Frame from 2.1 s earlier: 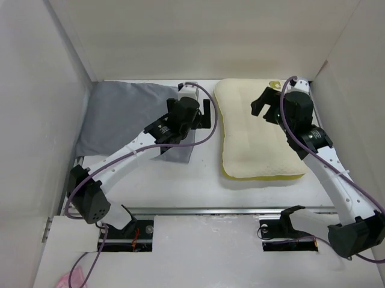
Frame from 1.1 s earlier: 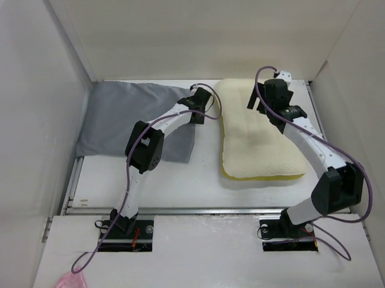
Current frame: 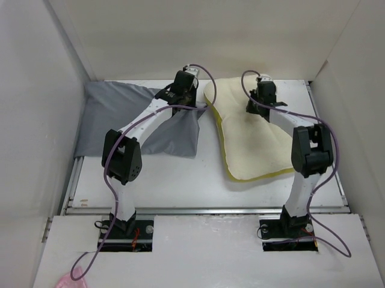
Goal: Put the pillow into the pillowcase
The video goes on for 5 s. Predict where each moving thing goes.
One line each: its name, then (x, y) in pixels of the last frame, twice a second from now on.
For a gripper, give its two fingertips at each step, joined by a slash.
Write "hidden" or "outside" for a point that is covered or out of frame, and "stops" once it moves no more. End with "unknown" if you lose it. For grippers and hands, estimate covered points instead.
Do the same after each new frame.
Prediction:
cream pillow with yellow edge: (255, 128) (268, 143) (253, 168) (244, 168) (235, 175) (239, 171) (240, 172) (242, 172) (247, 169) (241, 172) (236, 165)
grey pillowcase: (138, 120) (139, 120) (139, 119) (140, 123) (139, 130) (133, 136) (132, 138) (132, 138) (136, 136) (135, 130) (133, 128)
robot's left gripper: (193, 105)/(194, 105) (193, 108)/(194, 108) (196, 106)/(197, 106) (203, 112)/(204, 113) (201, 110)/(202, 110) (180, 130)/(182, 130) (165, 139)/(188, 138) (165, 149)/(186, 150) (180, 130)/(181, 130) (178, 99)/(178, 99) (183, 102)/(183, 102)
robot's right gripper: (248, 108)/(248, 108) (262, 118)/(262, 118) (240, 142)/(240, 142) (237, 117)/(237, 117) (225, 148)/(225, 148) (231, 145)/(231, 145) (230, 146)/(230, 146) (236, 148)/(236, 148) (249, 144)/(249, 144) (233, 152)/(233, 152) (228, 144)/(228, 144)

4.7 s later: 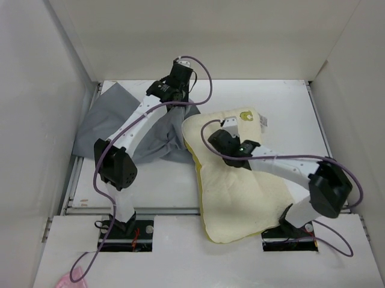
cream pillow with yellow edge: (238, 174) (234, 158) (227, 162) (215, 169) (220, 157) (228, 155) (228, 156) (230, 157) (231, 165) (233, 172) (234, 175)
grey pillowcase: (134, 128) (133, 127) (131, 126) (130, 123) (130, 122) (131, 121) (131, 121) (130, 122) (132, 131) (133, 136) (133, 136)
robot's left gripper: (181, 101)/(181, 101) (184, 102)/(184, 102) (189, 90)/(190, 90) (198, 95)/(199, 95) (166, 119)/(188, 119) (156, 132)/(176, 129) (159, 128)/(168, 127) (178, 143)/(179, 143) (187, 176)/(209, 178) (162, 96)/(185, 94) (184, 121)/(185, 121)
robot's right gripper: (231, 149)/(231, 149) (231, 134)/(231, 134) (213, 145)/(213, 145) (200, 142)/(200, 142) (217, 128)/(217, 128) (217, 130)/(217, 130) (218, 131)/(218, 131) (219, 133)/(219, 133) (213, 141)/(213, 141) (218, 147)/(218, 147) (218, 148)/(218, 148)

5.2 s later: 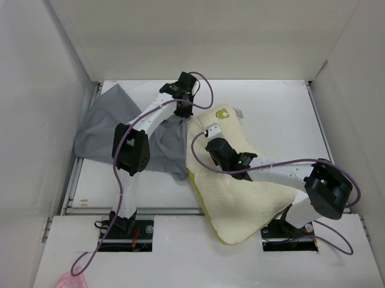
cream pillow with yellow edge: (235, 176) (224, 186) (215, 186) (223, 157) (236, 145) (268, 153) (277, 154) (251, 157) (243, 174) (238, 179) (235, 178)
grey pillowcase: (132, 136) (134, 131) (135, 128) (144, 118) (151, 122) (158, 118) (159, 122) (152, 124) (152, 122) (148, 126) (149, 130)
robot's left gripper: (186, 117)/(187, 117) (200, 109)/(201, 109) (207, 116)/(208, 116) (199, 152)/(200, 153) (190, 161)/(191, 161) (182, 89)/(183, 89) (183, 111)/(184, 111) (182, 123)/(182, 123) (178, 116)/(179, 116) (179, 127)/(200, 127) (176, 99)/(198, 99)
robot's right gripper: (216, 151)/(216, 151) (203, 160)/(203, 160) (193, 158)/(193, 158) (208, 129)/(208, 129) (221, 123)/(221, 123) (262, 130)/(262, 130) (281, 132)/(281, 132) (249, 134)/(249, 134) (235, 151)/(235, 151) (221, 152)/(221, 152) (214, 148)/(233, 141)

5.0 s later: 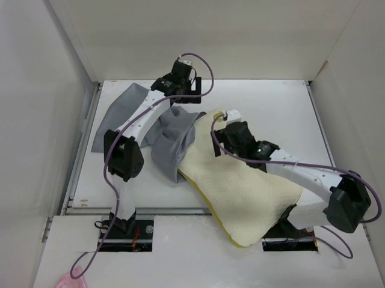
cream pillow with yellow edge: (235, 178) (235, 178) (234, 179) (230, 182) (230, 177) (231, 172) (231, 171) (229, 165) (233, 133) (236, 129) (229, 155)
grey pillowcase: (149, 130) (149, 130) (147, 130) (145, 132) (148, 128) (153, 123) (155, 121) (155, 119) (162, 116) (167, 116) (169, 115)
robot's left gripper: (176, 100)/(198, 101) (190, 120)/(191, 121) (198, 101)/(199, 102) (213, 104)/(214, 104) (217, 120)/(220, 121) (198, 124)/(220, 127) (170, 151)/(191, 149) (182, 143)/(183, 143) (204, 132)/(205, 132) (205, 145)/(215, 147) (179, 120)/(201, 123)
robot's right gripper: (216, 145)/(235, 139) (219, 112)/(238, 111) (215, 122)/(215, 122) (199, 125)/(199, 125) (208, 111)/(209, 111) (225, 116)/(241, 116) (203, 163)/(219, 152) (209, 150)/(209, 150) (220, 122)/(220, 122) (217, 121)/(217, 121) (216, 135)/(216, 135)

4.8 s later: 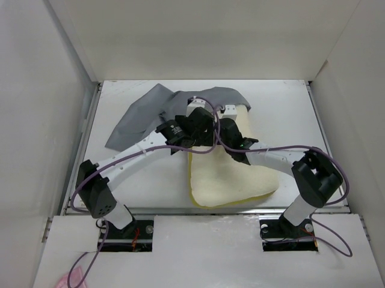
robot's left gripper: (188, 137)/(207, 138) (184, 108)/(203, 116) (198, 101)/(213, 113) (219, 109)/(223, 113) (222, 105)/(222, 105) (232, 125)/(233, 125) (239, 150)/(239, 150) (210, 131)/(231, 139) (160, 165)/(182, 160) (163, 169)/(184, 162) (162, 159)/(182, 154)
robot's right gripper: (217, 132)/(217, 132) (215, 137)/(215, 137) (234, 126)/(254, 127) (238, 127)/(250, 128) (237, 122)/(237, 122) (232, 114)/(232, 114) (230, 115)/(230, 115) (241, 109)/(260, 110) (201, 177)/(215, 163) (209, 164)/(209, 164) (209, 156)/(209, 156)

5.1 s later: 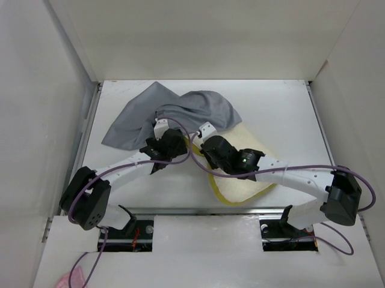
cream pillow with yellow edge: (227, 150) (226, 140) (221, 121) (234, 133) (233, 133) (235, 131) (238, 130) (238, 128) (227, 123) (224, 124) (222, 125)
grey pillowcase: (169, 118) (170, 113) (176, 100) (185, 107) (185, 106) (186, 105) (194, 102) (195, 101) (179, 107) (176, 108) (176, 108)
robot's left gripper: (162, 151)/(180, 146) (184, 140)/(185, 140) (215, 169)/(215, 170) (170, 145)/(190, 143) (180, 142)/(200, 145) (189, 129)/(207, 133) (205, 119)/(206, 119) (206, 124)/(207, 124) (212, 149)/(212, 149) (198, 158)/(218, 165) (189, 140)/(210, 142)
robot's right gripper: (209, 155)/(209, 154) (206, 141)/(206, 141) (207, 109)/(207, 109) (218, 133)/(218, 132) (219, 131)/(219, 131) (222, 127)/(222, 127) (224, 125)/(225, 125) (223, 123)/(223, 123) (216, 114)/(216, 114) (198, 126)/(215, 122) (238, 105)/(256, 107)

